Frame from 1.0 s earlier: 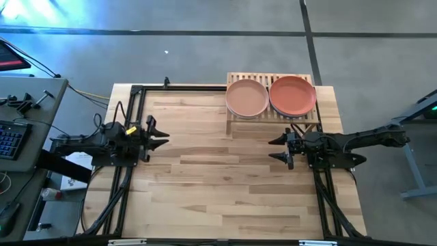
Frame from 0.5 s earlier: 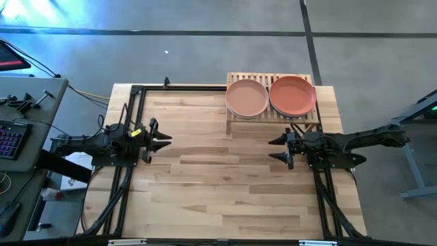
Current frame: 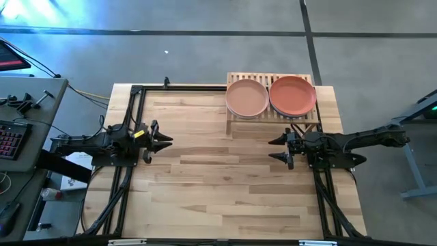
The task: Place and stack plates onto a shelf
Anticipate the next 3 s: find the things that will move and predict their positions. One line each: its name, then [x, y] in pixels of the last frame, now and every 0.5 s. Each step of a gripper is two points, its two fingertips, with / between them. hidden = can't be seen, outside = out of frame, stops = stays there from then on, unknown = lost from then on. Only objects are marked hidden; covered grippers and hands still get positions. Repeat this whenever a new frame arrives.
robot's right gripper: [268, 155]/[268, 144] [271, 151]/[270, 140] [275, 148]/[274, 137] stops

